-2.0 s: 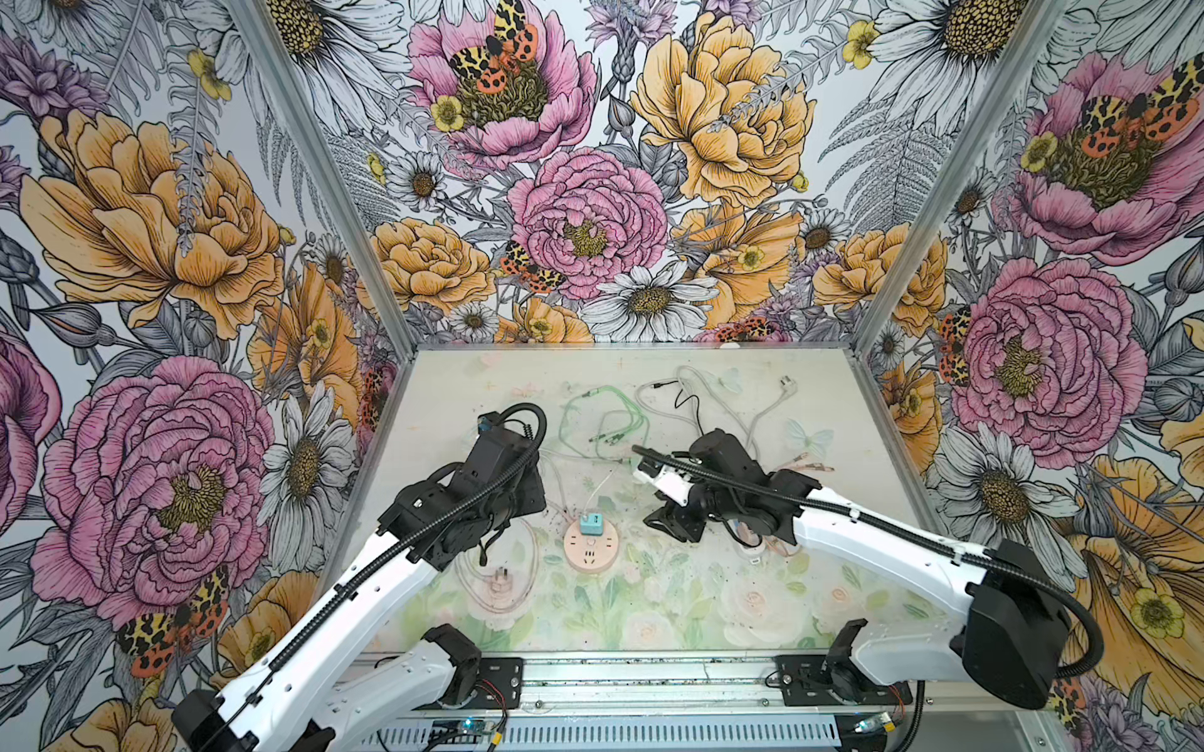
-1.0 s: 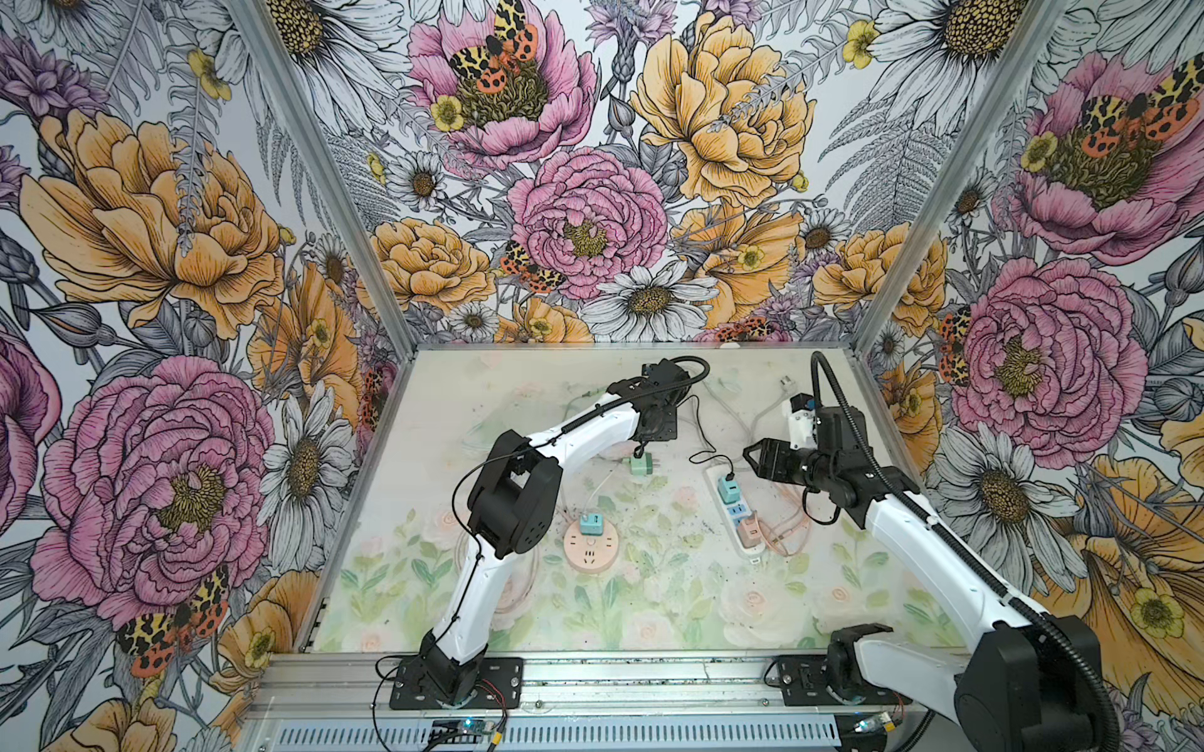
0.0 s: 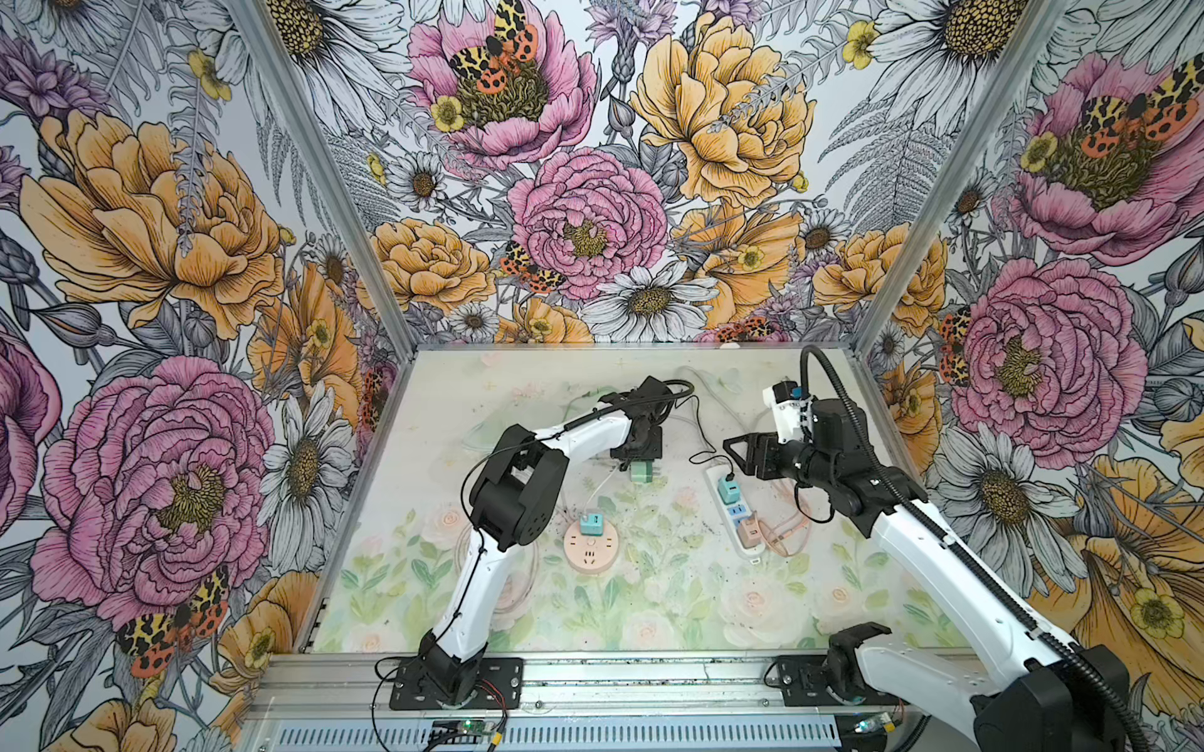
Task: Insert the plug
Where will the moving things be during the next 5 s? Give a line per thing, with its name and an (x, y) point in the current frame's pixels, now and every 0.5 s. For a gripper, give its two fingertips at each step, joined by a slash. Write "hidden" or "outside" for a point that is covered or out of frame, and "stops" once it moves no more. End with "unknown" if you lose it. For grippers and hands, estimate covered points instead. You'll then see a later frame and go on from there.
green plug: (641, 470) (644, 491) (645, 496) (645, 496) (645, 496) (645, 496) (670, 466) (663, 457) (660, 469) (660, 474) (640, 472)
robot's left gripper: (638, 455)/(649, 455) (646, 478)/(657, 478) (614, 412)/(624, 412) (615, 421)/(625, 421) (609, 419)/(619, 418) (606, 425)/(616, 424) (591, 423)/(604, 422) (628, 461)/(641, 460) (644, 466)/(658, 467) (657, 470)/(665, 470) (633, 470)/(642, 471)
robot's right gripper: (724, 444)/(748, 442) (677, 483)/(697, 472) (665, 514)/(688, 498) (652, 502)/(673, 483) (644, 509)/(662, 486) (645, 508)/(654, 494) (665, 478)/(677, 463) (658, 469)/(672, 453) (652, 477)/(666, 460) (654, 482)/(668, 465) (652, 489)/(674, 463)

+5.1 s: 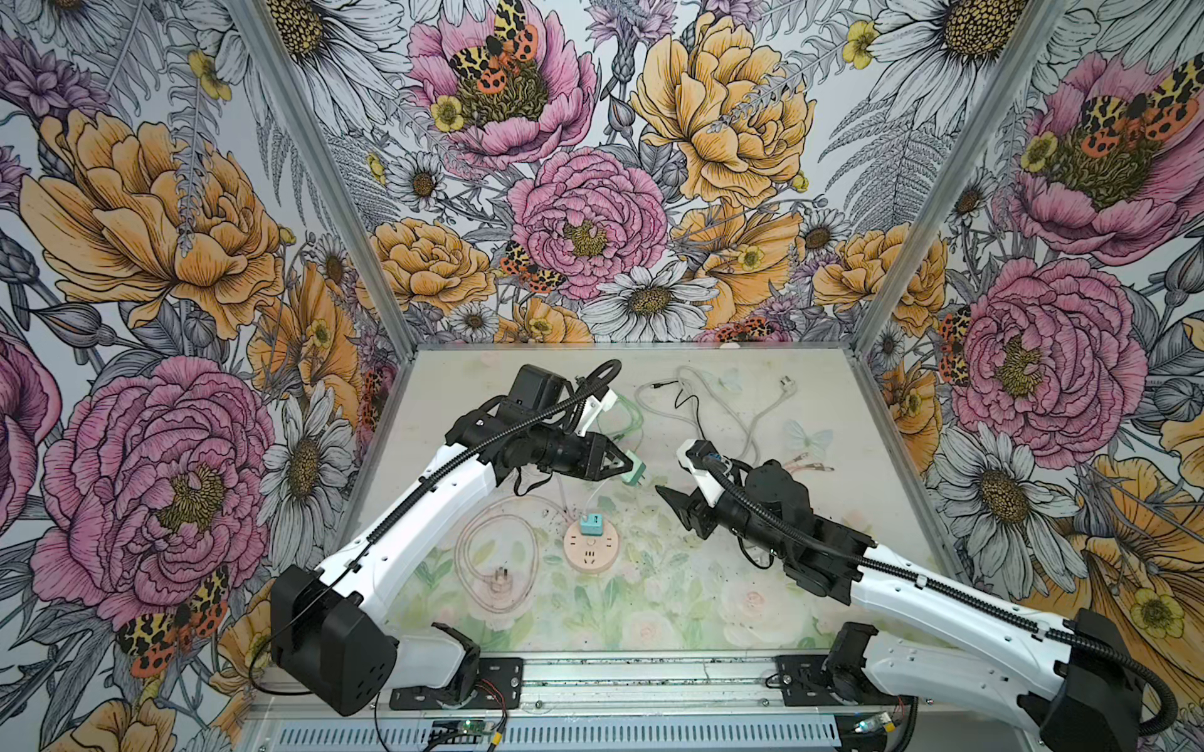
green plug: (630, 470) (595, 459) (576, 455) (556, 444) (564, 442) (584, 443) (605, 443) (637, 481) hidden hidden hidden
round pink socket with teal adapter: (591, 543) (591, 543) (591, 543) (591, 543) (602, 540) (621, 535) (640, 530) stops
robot's left gripper: (622, 466)/(630, 467) (583, 457)/(593, 458) (564, 452)/(574, 452) (547, 437)/(558, 436) (538, 441)/(548, 439) (537, 451)/(548, 449) (574, 458)/(585, 458) (661, 471)/(670, 478) (668, 512)/(673, 523) (651, 536)/(655, 548) (650, 521)/(655, 533)
robot's right gripper: (657, 487)/(679, 464) (639, 545)/(643, 541) (571, 569)/(572, 569) (533, 554)/(534, 554) (557, 550)/(557, 550) (604, 547)/(604, 548) (621, 549)/(622, 549) (748, 521)/(749, 521) (794, 492)/(798, 494) (785, 483)/(789, 485) (776, 482)/(780, 484)

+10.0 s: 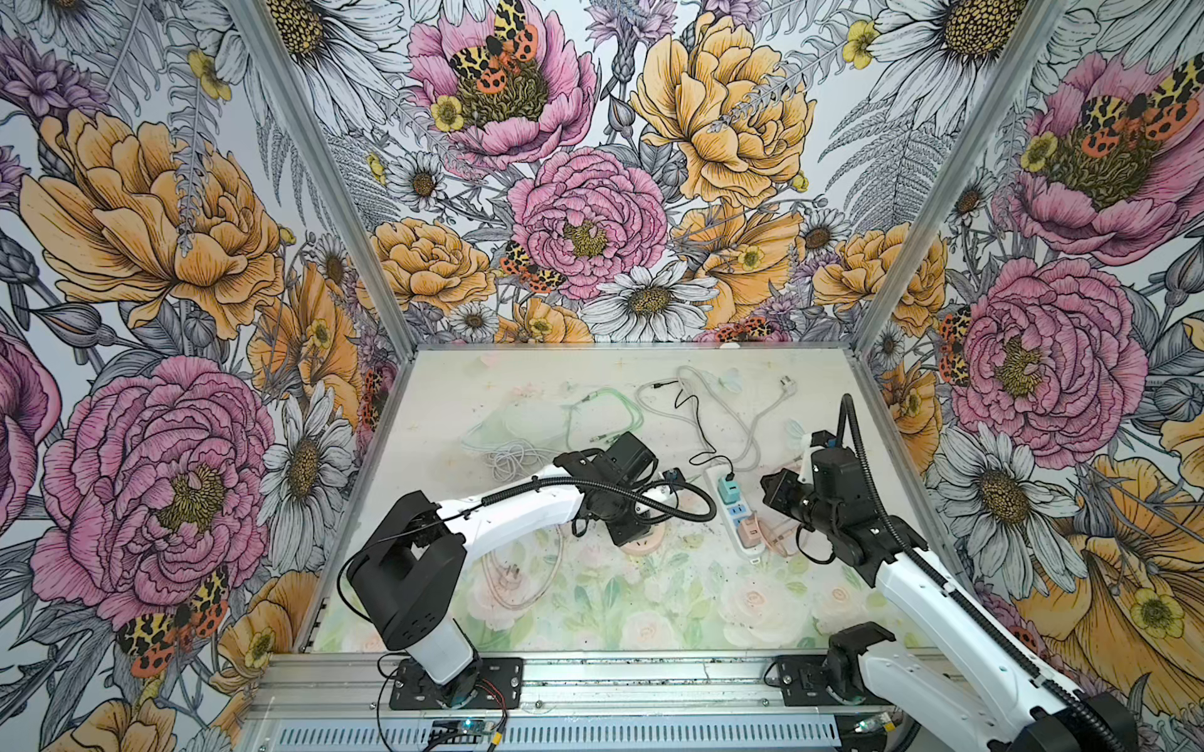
robot's left gripper: (638, 520)/(644, 531) (638, 521)/(642, 532) (640, 524)/(644, 535) (651, 527)/(656, 538) (658, 520)/(664, 531) (657, 516)/(663, 527) (636, 523)/(645, 538) (622, 506)/(639, 529) (515, 411)/(547, 421) (470, 416)/(503, 415) (465, 426)/(510, 425)
robot's right gripper: (762, 479)/(765, 481) (761, 480)/(765, 482) (758, 482)/(761, 484) (755, 479)/(758, 480) (753, 475)/(757, 476) (752, 470)/(756, 472) (751, 470)/(755, 472) (749, 461)/(754, 463) (773, 406)/(798, 414) (810, 419)/(841, 427) (800, 438)/(834, 446)

